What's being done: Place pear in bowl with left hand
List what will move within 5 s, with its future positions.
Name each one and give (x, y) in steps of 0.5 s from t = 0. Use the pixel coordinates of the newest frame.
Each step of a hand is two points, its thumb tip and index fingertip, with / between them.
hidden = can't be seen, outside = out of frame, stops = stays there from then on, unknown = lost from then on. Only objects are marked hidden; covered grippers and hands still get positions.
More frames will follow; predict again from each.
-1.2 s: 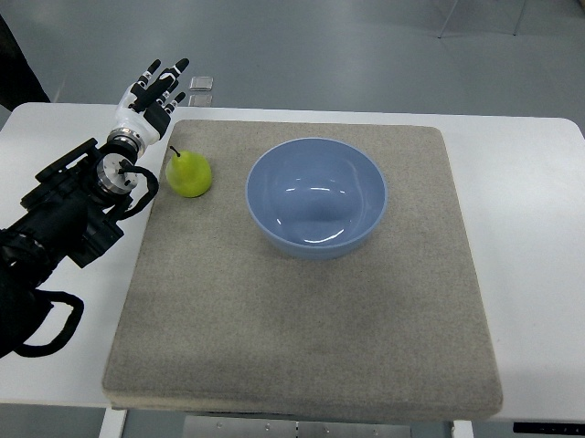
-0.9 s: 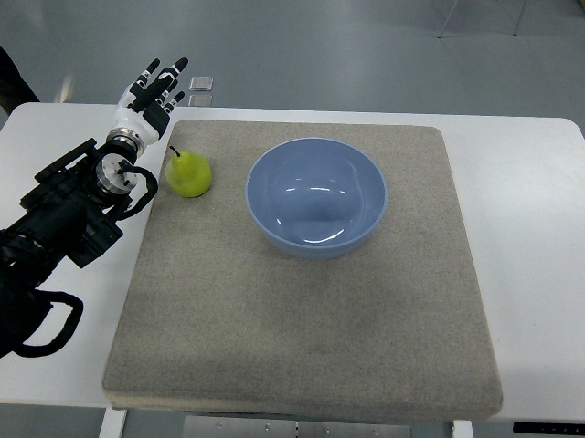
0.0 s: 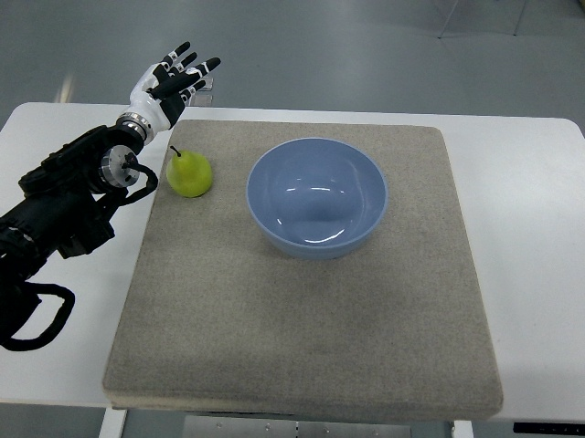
green pear: (189, 174) (189, 174) (189, 174) (189, 174) (189, 174) (189, 174) (188, 176) (186, 178) (185, 186) (210, 156) (257, 154)
black and white robot hand: (218, 61)/(188, 44) (239, 84)/(220, 42) (215, 107)/(220, 53) (199, 139)/(229, 86) (178, 163)/(225, 116) (163, 180)/(215, 140) (161, 192)/(212, 156) (165, 201)/(213, 168) (172, 206)/(208, 181) (198, 178)/(234, 149) (243, 177)/(285, 149)

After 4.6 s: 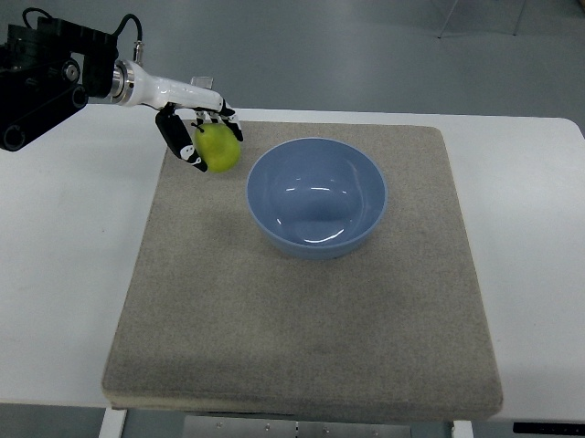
green pear: (217, 147) (269, 157) (301, 171) (304, 191) (305, 203) (305, 211) (304, 218) stops
black and white robot hand: (206, 170)/(241, 140) (254, 180)/(298, 151) (284, 193)/(332, 166) (288, 213)/(334, 186) (281, 198)/(326, 165) (268, 164)/(313, 121) (254, 130)/(299, 76) (240, 128)/(265, 68) (229, 122)/(230, 60) (225, 104)/(197, 58) (223, 97)/(195, 58)

